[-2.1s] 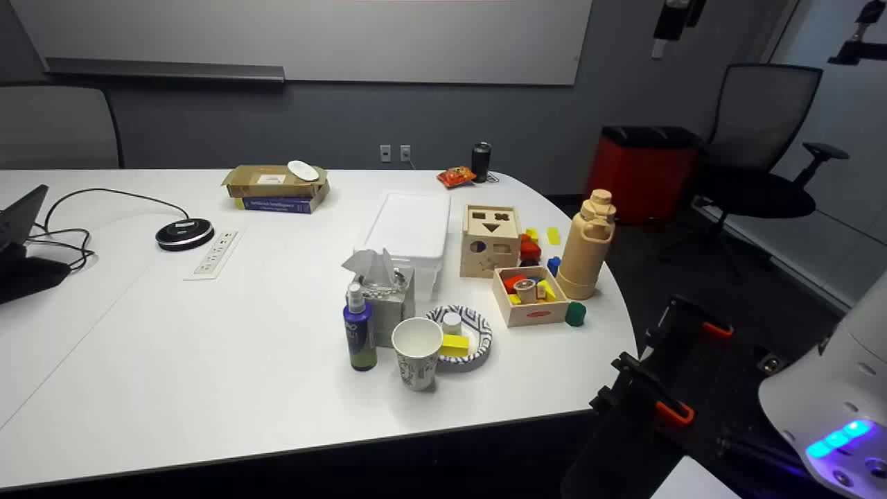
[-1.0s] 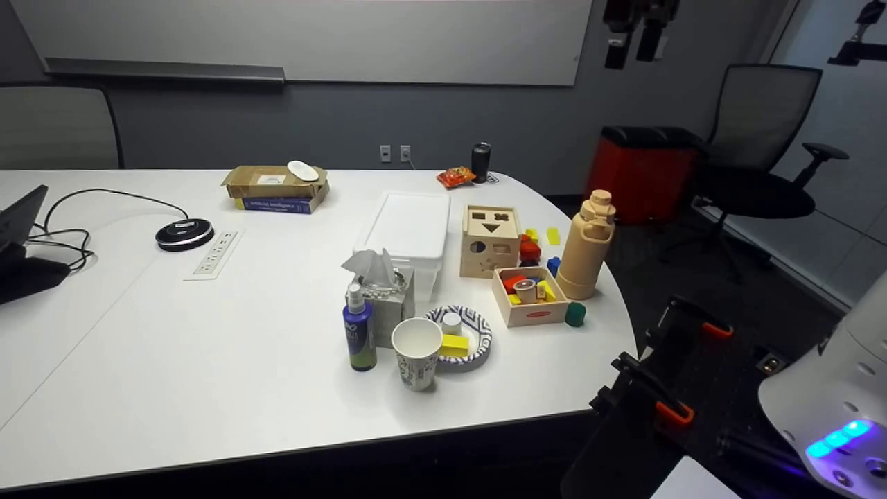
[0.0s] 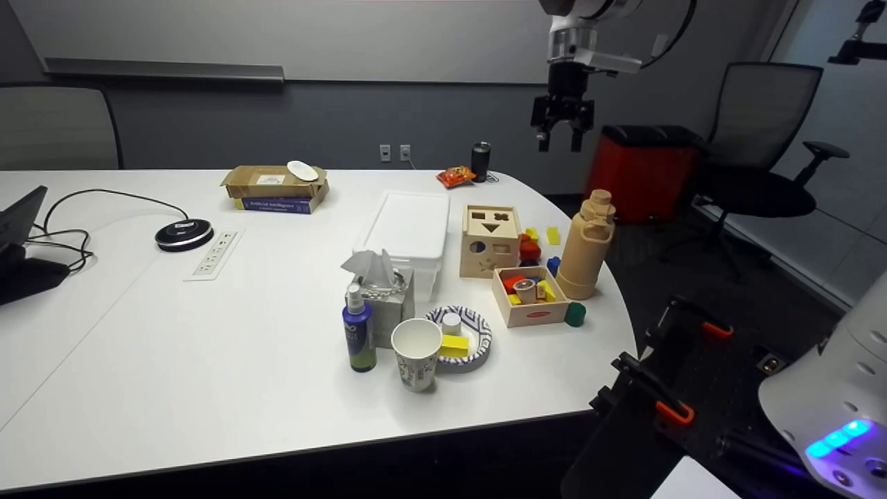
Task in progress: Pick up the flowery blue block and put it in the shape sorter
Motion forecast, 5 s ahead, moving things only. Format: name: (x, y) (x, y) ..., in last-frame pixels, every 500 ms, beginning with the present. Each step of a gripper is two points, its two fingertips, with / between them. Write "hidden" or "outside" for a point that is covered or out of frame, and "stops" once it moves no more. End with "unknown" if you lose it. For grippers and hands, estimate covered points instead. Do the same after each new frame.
gripper: (574, 152)/(545, 152) (574, 185)/(546, 186) (579, 208)/(551, 210) (575, 226)/(548, 228) (566, 237)/(540, 240) (566, 249)/(540, 253) (571, 252)/(545, 256) (575, 257)/(549, 261) (571, 261)/(553, 264) (569, 261)/(558, 264) (564, 254)/(553, 256)

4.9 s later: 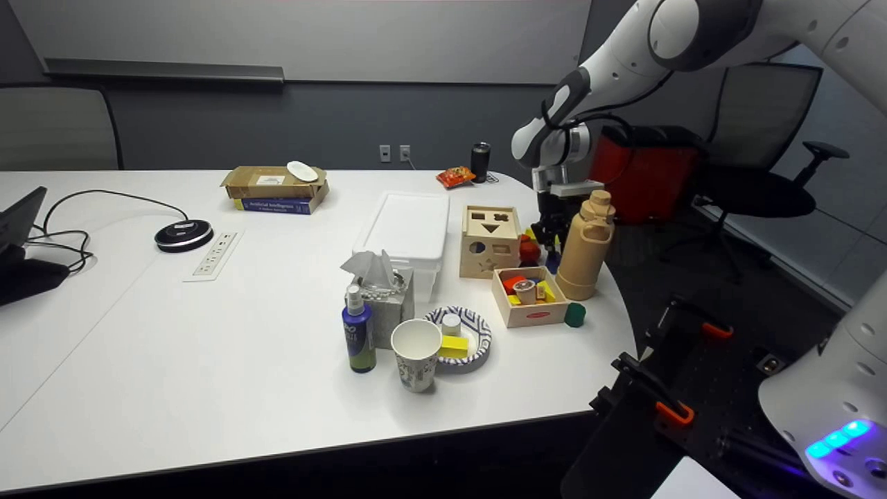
blue flower-shaped block: (554, 261) (548, 230) (539, 202) (517, 191) (508, 199) (510, 202) (509, 206) stops
gripper: (565, 257)/(554, 259) (560, 228)/(549, 229) (551, 197)/(539, 197) (527, 188)/(514, 187) (519, 196)/(505, 195) (522, 198)/(508, 197) (519, 203)/(505, 201) (518, 205)/(504, 203) stops

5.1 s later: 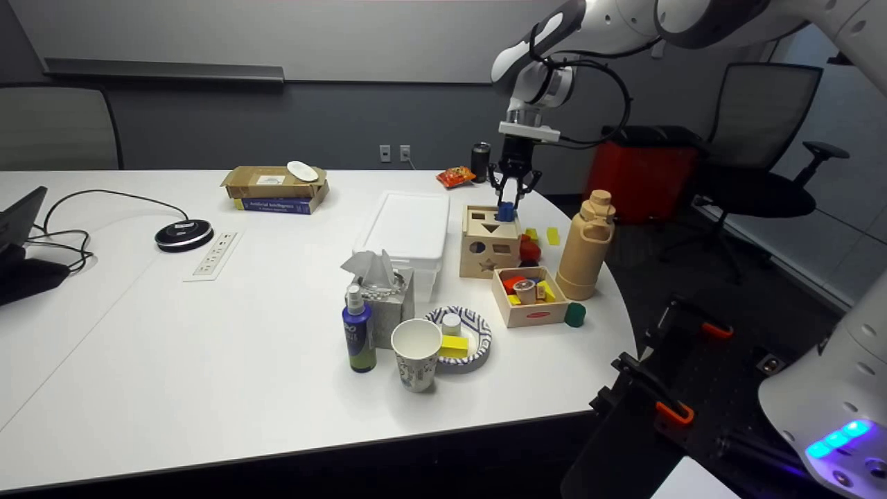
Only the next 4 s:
blue flower-shaped block: (504, 211) (506, 211) (506, 211) (505, 211) (503, 212) (497, 222) (488, 242) (484, 249) (484, 249)
gripper: (515, 209)/(501, 207) (516, 208)/(502, 205) (516, 208)/(502, 205) (516, 208)/(502, 205) (513, 208)/(499, 206) (509, 218)/(495, 216) (514, 220)/(490, 216) (517, 210)/(483, 205) (514, 182)/(480, 178)

